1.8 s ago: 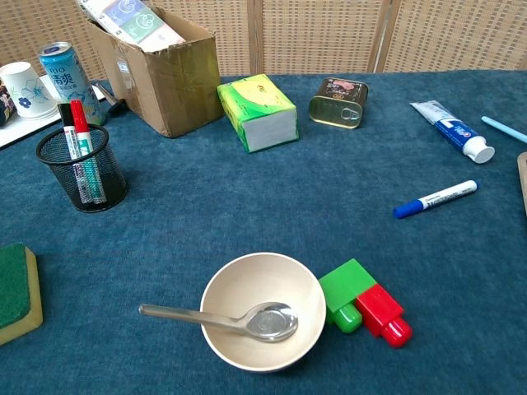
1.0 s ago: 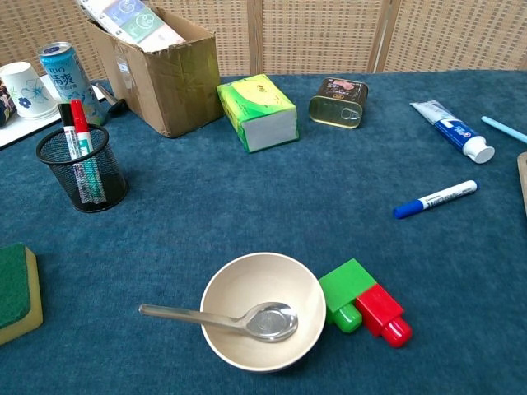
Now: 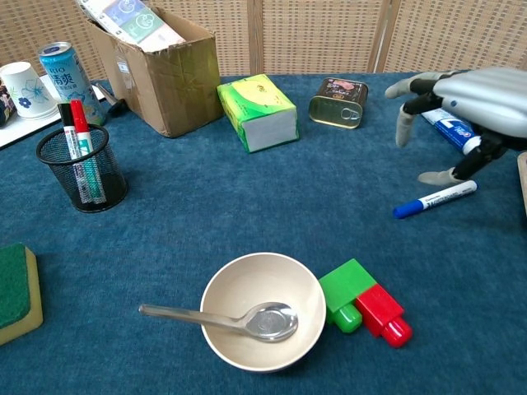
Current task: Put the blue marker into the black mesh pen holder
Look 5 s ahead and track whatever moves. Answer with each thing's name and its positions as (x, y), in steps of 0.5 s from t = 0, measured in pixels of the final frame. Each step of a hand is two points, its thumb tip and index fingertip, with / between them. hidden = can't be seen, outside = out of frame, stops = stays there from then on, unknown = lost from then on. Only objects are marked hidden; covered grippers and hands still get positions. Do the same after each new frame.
blue-capped marker: (436, 199) (436, 199) (436, 199) (436, 199) (441, 199) (444, 179) (456, 132) (472, 101) (486, 92) (496, 86) (504, 79)
black mesh pen holder: (85, 169) (85, 169) (85, 169) (85, 169) (85, 169) (85, 169) (85, 169) (85, 169) (85, 169) (85, 169) (101, 158)
left robot hand: outside outside outside outside outside outside outside outside outside (62, 184)/(77, 121) (96, 176)/(108, 115)
right robot hand: (420, 178)/(401, 145) (425, 192)/(408, 166) (428, 202)/(413, 179) (429, 211)/(417, 191) (431, 209)/(433, 192) (435, 188)/(438, 171) (446, 143)/(452, 124) (461, 113)/(469, 93) (475, 104)/(483, 84) (487, 99)/(496, 79) (501, 94)/(511, 73)

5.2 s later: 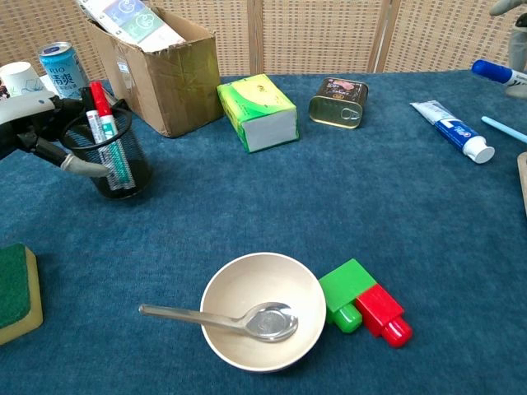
blue-capped marker: (507, 76) (512, 61) (522, 42) (525, 42) (523, 42) (518, 46) (519, 39) (485, 43) (381, 38) (300, 75) (278, 101)
black mesh pen holder: (109, 153) (199, 143) (287, 184) (284, 198) stops
left robot hand: (107, 172)/(119, 111) (194, 160)/(203, 97) (287, 202)/(292, 142) (269, 214)/(285, 143) (251, 209)/(273, 126) outside outside outside outside outside outside
right robot hand: (507, 91)/(516, 71) (523, 81)/(525, 60) outside outside outside outside (515, 49)/(525, 33) (472, 33)/(489, 20) (372, 19)/(387, 11) (289, 74)/(304, 61) (265, 100)/(280, 88)

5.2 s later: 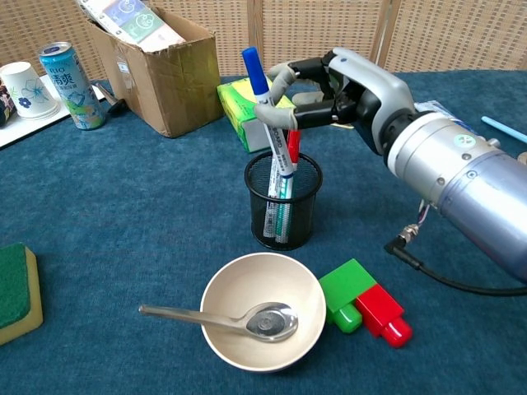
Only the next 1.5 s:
blue-capped marker: (268, 111) (263, 186) stops
right robot hand: (256, 111)/(271, 100) (289, 110)/(287, 60) (387, 63)/(371, 0) outside

